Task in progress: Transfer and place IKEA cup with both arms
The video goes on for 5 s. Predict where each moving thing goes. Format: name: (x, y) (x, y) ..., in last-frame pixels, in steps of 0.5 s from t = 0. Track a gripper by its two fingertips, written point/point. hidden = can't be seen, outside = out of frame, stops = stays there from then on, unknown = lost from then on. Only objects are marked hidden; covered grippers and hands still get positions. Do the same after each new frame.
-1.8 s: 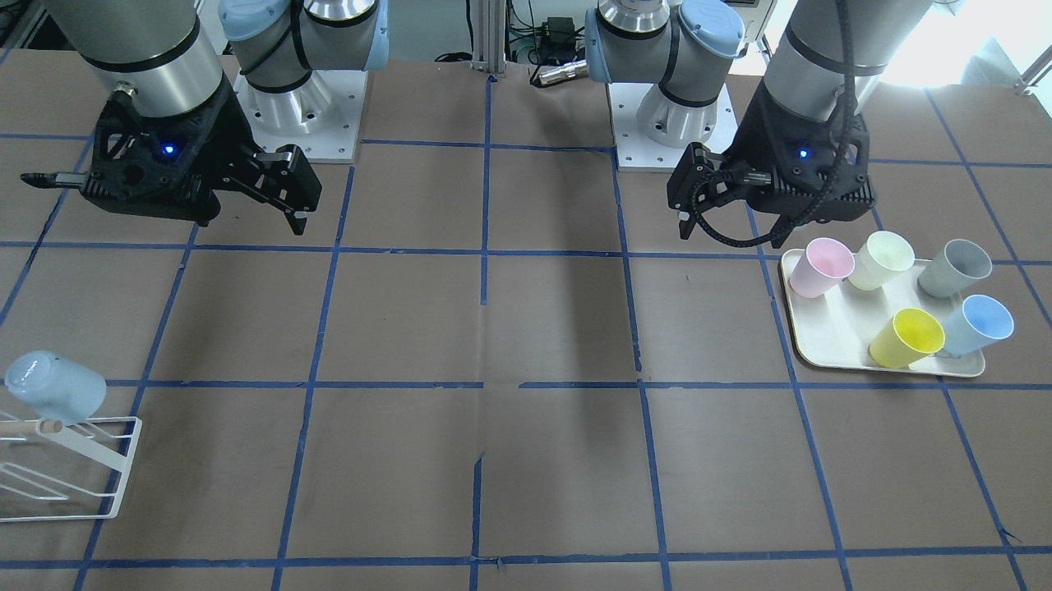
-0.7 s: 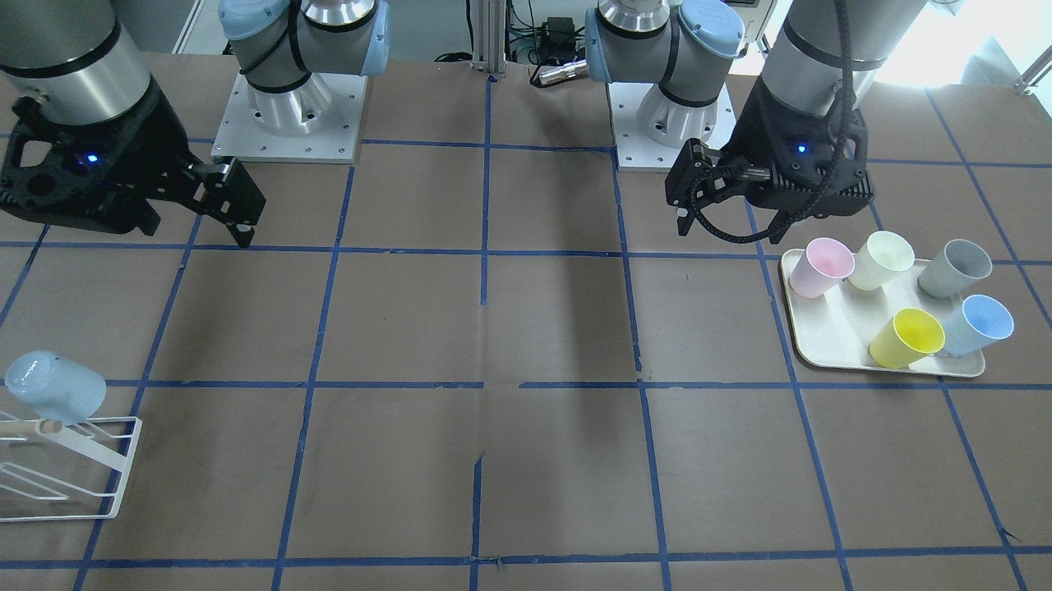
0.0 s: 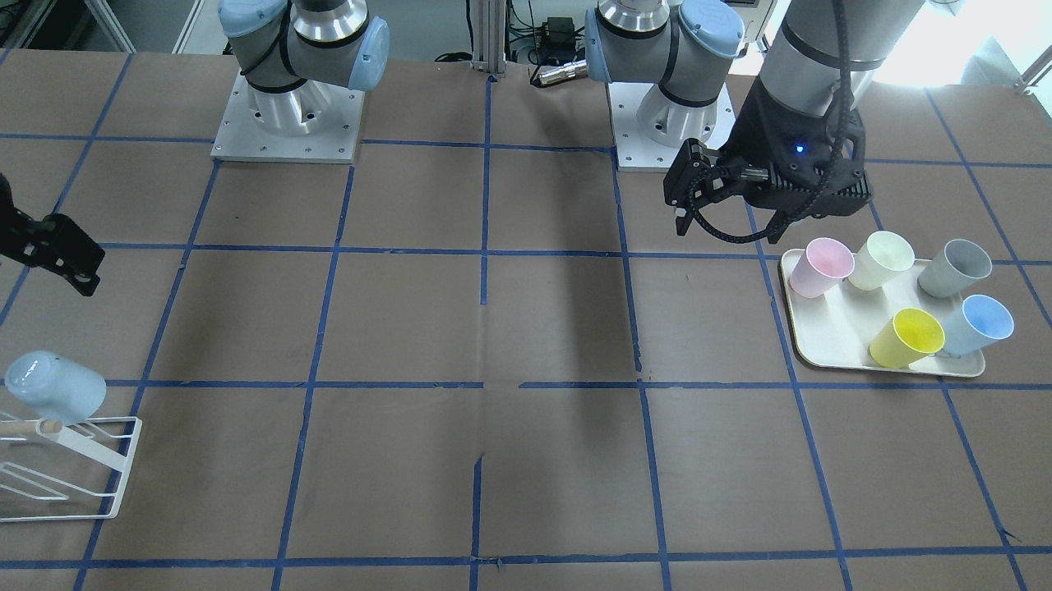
light blue plastic cup: (56, 386) (56, 386) (56, 386) (56, 386) (56, 389) (61, 389) (49, 365) (38, 341) (72, 307) (152, 258) (240, 204)
robot's left gripper: (765, 238)/(682, 231) (765, 238)/(682, 231) (765, 239)/(682, 232) (765, 241)/(682, 234) (762, 250)/(680, 244) (765, 249)/(682, 242) (768, 250)/(685, 243) (768, 251)/(685, 243) (765, 250)/(683, 243) (751, 250)/(670, 241) (704, 255)/(632, 238)
robot's right gripper: (89, 284)/outside (57, 336)/outside (68, 347)/outside (81, 361)/(6, 357) (81, 372)/(7, 367) (79, 381)/(18, 377) (66, 381)/(12, 379) (41, 347)/outside (75, 286)/(19, 285) (158, 248)/(116, 258) (233, 195)/(211, 221)

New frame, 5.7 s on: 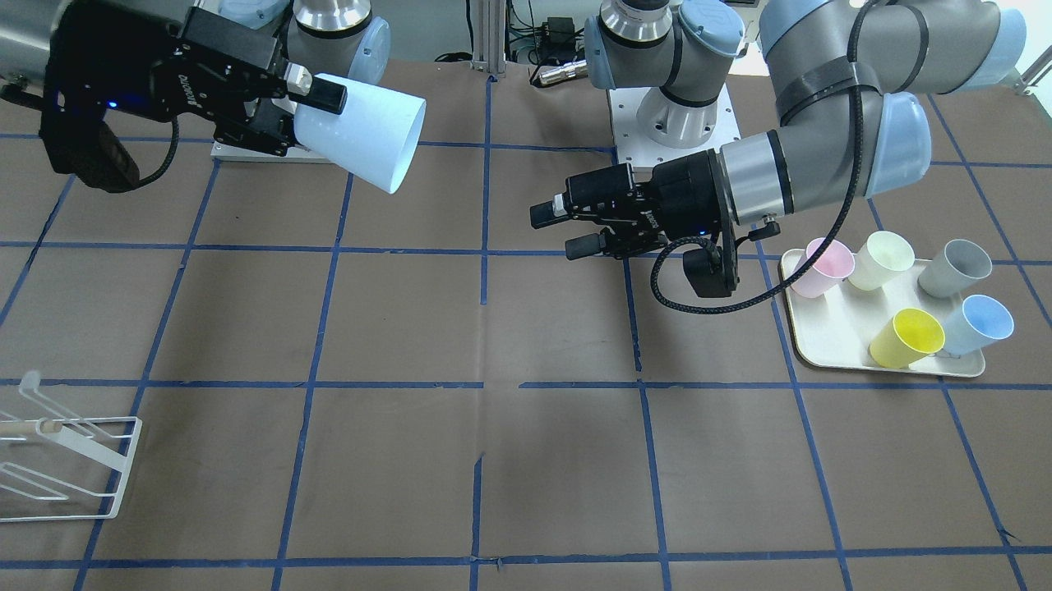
light blue plastic cup: (360, 130) (401, 110) (413, 126) (421, 138) (429, 141) (437, 144) (445, 145) (458, 150) (519, 205) (598, 250) (703, 282)
robot's left gripper: (565, 251)/(532, 222) (515, 227)/(510, 192) (486, 205)/(500, 173) (454, 186)/(466, 151) (450, 188)/(460, 156) (442, 167)/(444, 161) (449, 159)/(450, 158) (465, 171)/(465, 170) (516, 211)/(516, 210) (613, 273)/(612, 272) (718, 307)/(716, 307)
robot's right gripper: (344, 107)/(343, 144) (390, 85)/(384, 122) (407, 98)/(399, 132) (408, 125)/(400, 155) (427, 122)/(417, 152) (429, 128)/(418, 155) (422, 122)/(408, 160) (402, 128)/(390, 164) (348, 199)/(316, 222) (290, 254)/(229, 250) (299, 267)/(221, 257)

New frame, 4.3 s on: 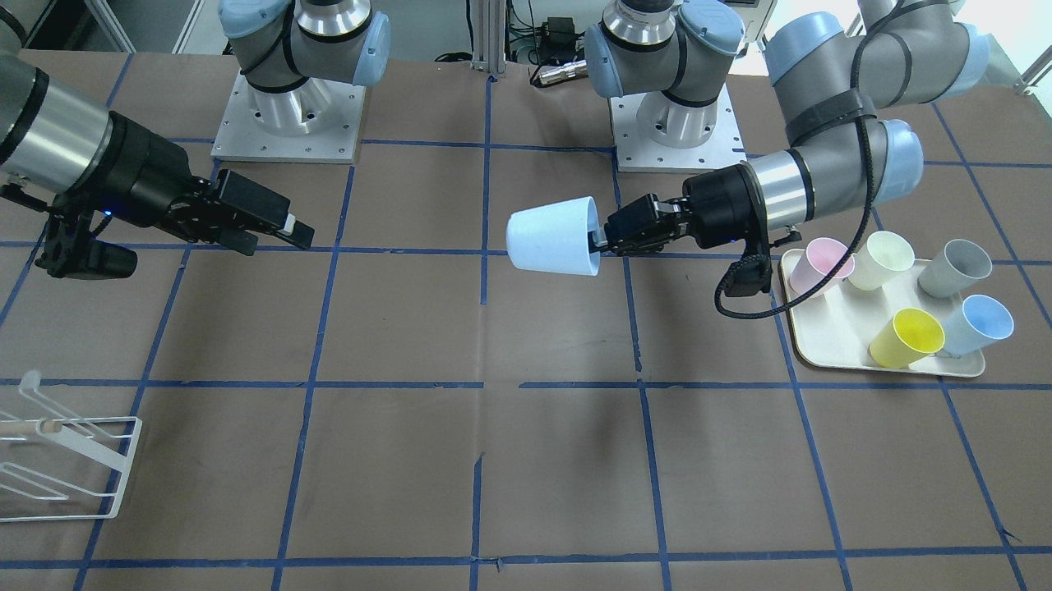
light blue plastic cup: (554, 236) (660, 269) (765, 301) (821, 320) (828, 325) (836, 330) (838, 331) (833, 327) stops
robot's left gripper: (568, 249)/(568, 248) (673, 296)/(672, 296) (786, 318)/(784, 318) (870, 334)/(868, 333) (866, 345)/(864, 344) (864, 348)/(862, 347) (860, 340)/(859, 340) (853, 340)/(850, 339) (888, 348)/(844, 335) (907, 340)/(845, 325) (827, 301)/(754, 294)
robot's right gripper: (310, 240)/(260, 245) (298, 259)/(226, 251) (291, 279)/(210, 268) (284, 282)/(199, 272) stops

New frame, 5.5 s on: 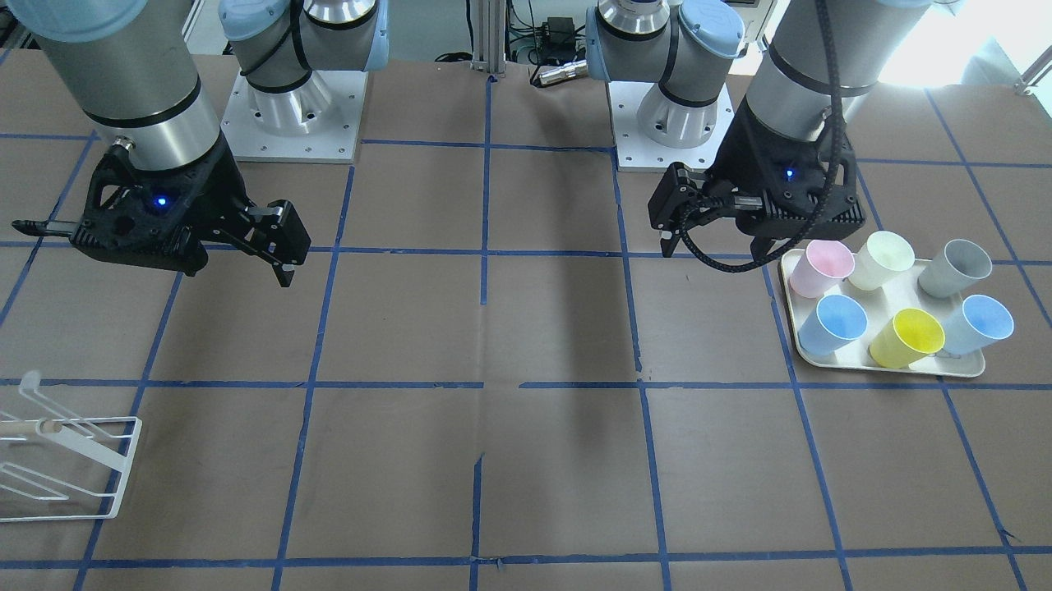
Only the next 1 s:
robot's left gripper: (750, 255)/(668, 252) (760, 254)/(677, 251) (770, 254)/(690, 250)

